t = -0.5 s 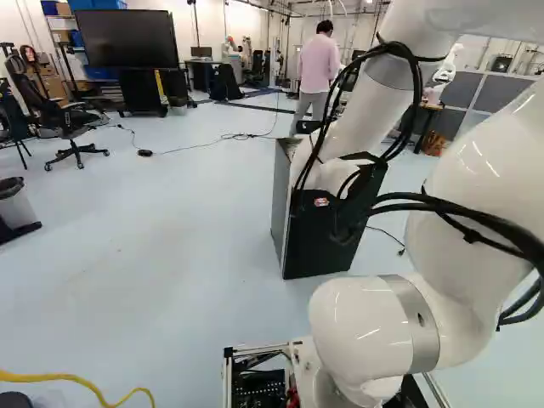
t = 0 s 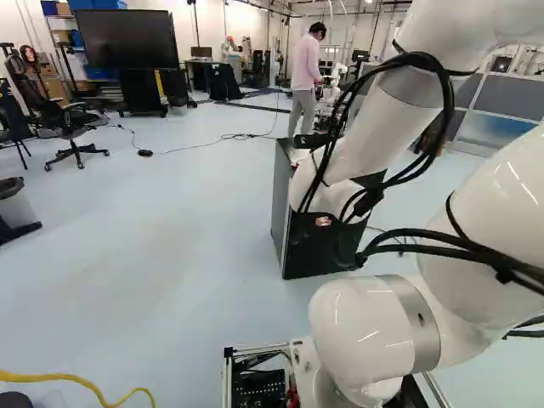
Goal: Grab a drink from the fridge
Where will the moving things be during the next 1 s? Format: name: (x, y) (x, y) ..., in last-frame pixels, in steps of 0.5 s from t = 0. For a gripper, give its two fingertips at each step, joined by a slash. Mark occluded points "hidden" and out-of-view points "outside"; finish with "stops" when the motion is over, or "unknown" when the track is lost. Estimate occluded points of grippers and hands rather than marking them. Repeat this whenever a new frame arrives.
robot's right gripper: (293, 168)/(307, 168) (292, 178)/(306, 178) (291, 181)/(305, 181)

